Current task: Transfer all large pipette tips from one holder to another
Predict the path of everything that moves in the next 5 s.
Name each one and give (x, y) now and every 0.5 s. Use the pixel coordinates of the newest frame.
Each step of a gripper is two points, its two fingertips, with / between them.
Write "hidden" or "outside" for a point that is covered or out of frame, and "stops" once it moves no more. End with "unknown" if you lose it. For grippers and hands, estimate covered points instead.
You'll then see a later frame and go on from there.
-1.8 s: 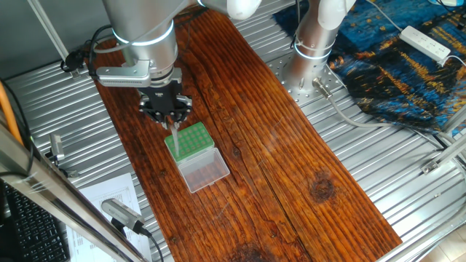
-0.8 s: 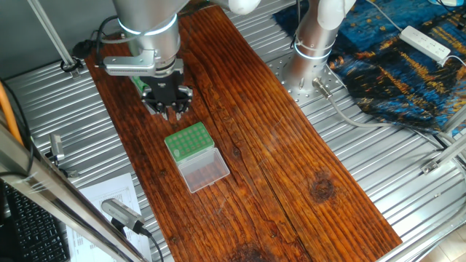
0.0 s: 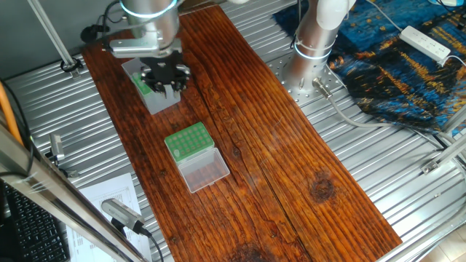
gripper: (171, 95)/(164, 95) (160, 85)/(153, 87) (160, 82)/(154, 84) (163, 81)/(158, 83) (165, 77)/(160, 81) (166, 76)/(161, 79) (166, 75)/(161, 78) (169, 73)/(163, 75) stops

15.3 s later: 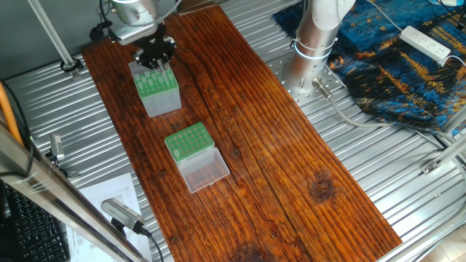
clear large pipette tip: (165, 77) (164, 74) (163, 70) (162, 68) (160, 68) (159, 72) (160, 81) (164, 89) (167, 98) (170, 107) (173, 117)
gripper: (162, 69)/(160, 70) (161, 65)/(159, 67) (161, 62)/(158, 63) (158, 60)/(156, 61) (157, 60)/(154, 61) (157, 64)/(154, 65) (158, 74)/(155, 75) (161, 80)/(158, 81) (165, 90)/(161, 91) (167, 98)/(163, 98) (168, 106)/(164, 106)

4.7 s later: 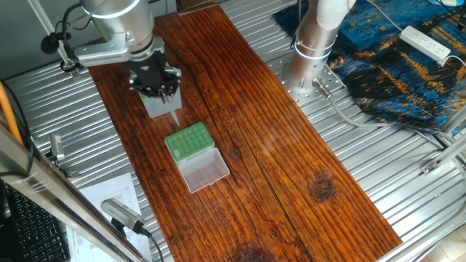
clear large pipette tip: (172, 111) (173, 122) (175, 126) (175, 131) (176, 132) (176, 134) stops
gripper: (167, 100)/(163, 100) (168, 111)/(165, 111) (170, 117)/(167, 117) (170, 120)/(167, 120) (171, 123)/(168, 123) stops

